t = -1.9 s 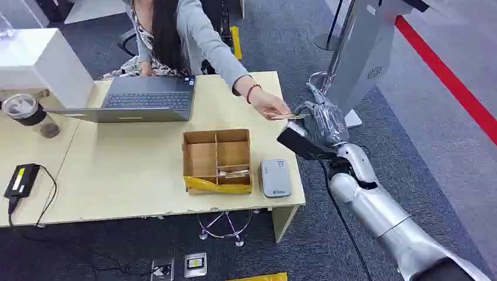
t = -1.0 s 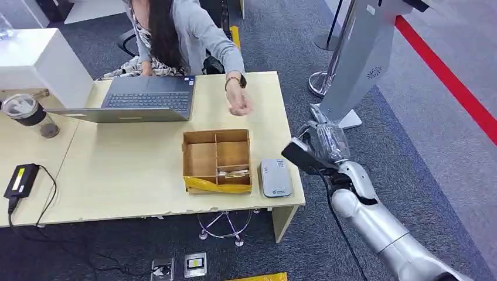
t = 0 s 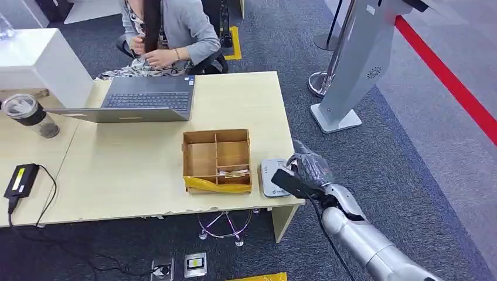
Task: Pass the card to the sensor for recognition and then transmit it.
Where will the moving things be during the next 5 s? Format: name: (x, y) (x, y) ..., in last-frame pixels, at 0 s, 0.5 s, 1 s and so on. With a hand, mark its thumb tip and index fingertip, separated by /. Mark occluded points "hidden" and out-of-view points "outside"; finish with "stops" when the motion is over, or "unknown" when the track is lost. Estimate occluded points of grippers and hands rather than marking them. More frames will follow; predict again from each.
gold card: (290, 165) (295, 160) (291, 161) (287, 153) (288, 129) (277, 111) (264, 105) (254, 106) (243, 108) (230, 107) (224, 102)
five-fingered robot hand: (293, 165)/(287, 161) (299, 160)/(296, 155) (295, 162)/(291, 158) (290, 154)/(287, 150) (292, 129)/(289, 124) (281, 111)/(278, 105) (269, 105)/(264, 98) (259, 106)/(254, 99) (247, 109)/(243, 102) (236, 114)/(232, 97) (237, 129)/(240, 91)
human hand on the right: (150, 52)/(144, 57) (141, 34)/(130, 43) (137, 32)/(127, 37) (132, 23)/(121, 32) (130, 24)/(120, 28) (133, 28)/(125, 32) (147, 36)/(141, 42) (173, 56)/(170, 62) (206, 85)/(202, 90) (231, 105)/(225, 111) (227, 95)/(227, 101)
human hand on the left: (143, 40)/(143, 48) (140, 26)/(134, 28) (133, 26)/(128, 30) (130, 24)/(123, 27) (129, 24)/(123, 28) (132, 25)/(126, 30) (142, 29)/(137, 34) (149, 41)/(144, 46) (151, 57)/(145, 63) (152, 70)/(146, 76) (149, 69)/(144, 76)

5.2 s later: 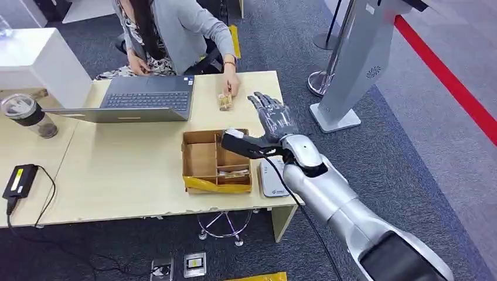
five-fingered robot hand: (241, 135)/(249, 97) (251, 152)/(254, 99) (257, 170)/(261, 115) (251, 182)/(253, 127) (243, 193)/(241, 138) (232, 197)/(230, 145) (225, 200)/(223, 150) (222, 203)/(220, 153) (223, 202)/(222, 153) (222, 200)/(220, 153) (223, 196)/(221, 150)
human hand on the right: (226, 92)/(231, 96) (152, 50)/(143, 57) (139, 40)/(136, 46) (134, 38)/(129, 44) (130, 37)/(122, 43) (130, 24)/(121, 30) (130, 23)/(121, 21) (127, 20)/(117, 21) (129, 21)/(118, 20) stops
human hand on the left: (148, 68)/(143, 75) (144, 64)/(145, 73) (135, 56)/(136, 64) (130, 41)/(128, 45) (127, 24)/(121, 23) (128, 20)/(120, 18) (128, 25)/(122, 22) (125, 28)/(120, 24) (120, 25)/(113, 21) (121, 18)/(112, 17) (122, 20)/(114, 17)

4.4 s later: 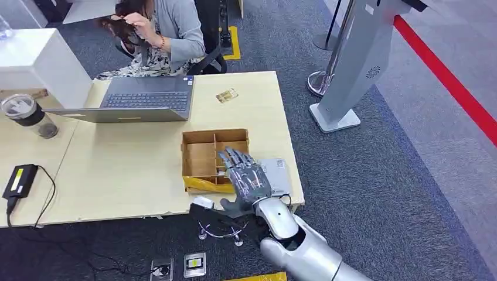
gold card: (235, 173) (235, 173) (235, 173) (235, 173) (235, 173) (232, 167) (230, 159) (227, 151) (225, 126) (223, 97) (227, 95)
five-fingered robot hand: (221, 201)/(220, 154) (223, 197)/(220, 151) (225, 193)/(221, 148) (227, 193)/(223, 148) (229, 193)/(226, 149) (230, 182)/(227, 147) (230, 169)/(228, 143) (230, 155)/(228, 140) (229, 128)/(227, 115) (228, 98)/(226, 85) (233, 96)/(231, 82)
human hand on the right: (134, 17)/(123, 18) (130, 19)/(120, 17) (127, 21)/(116, 16) (132, 33)/(124, 37) (133, 28)/(116, 31) (139, 24)/(122, 28) (145, 21)/(133, 24) (151, 18)/(143, 21) (176, 36)/(170, 43) (205, 60)/(200, 71) (220, 74)/(226, 81)
human hand on the left: (120, 18)/(112, 17) (122, 20)/(114, 17) (123, 21)/(116, 18) (125, 18)/(115, 15) (119, 19)/(107, 17) (126, 19)/(116, 19) (137, 19)/(130, 21) (148, 19)/(143, 22) (157, 37)/(153, 42) (165, 61)/(161, 67) (163, 68)/(159, 74)

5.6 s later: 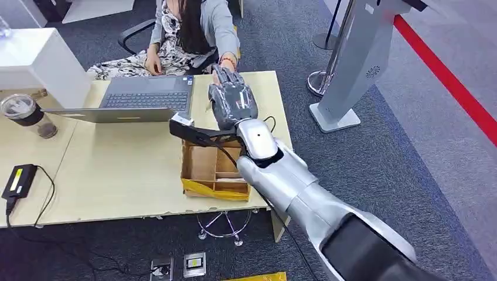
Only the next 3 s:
gold card: (212, 103) (224, 78) hidden (240, 102) stops
five-fingered robot hand: (216, 107)/(211, 95) (197, 121)/(206, 81) (263, 125)/(276, 95) (384, 167)/(392, 152) (419, 237)/(429, 225) outside outside
human hand on the right: (215, 82)/(221, 89) (233, 79)/(236, 87) (212, 77)/(214, 86) (162, 64)/(156, 69) (161, 66)/(155, 71) (160, 69)/(156, 75) (159, 71)/(157, 79)

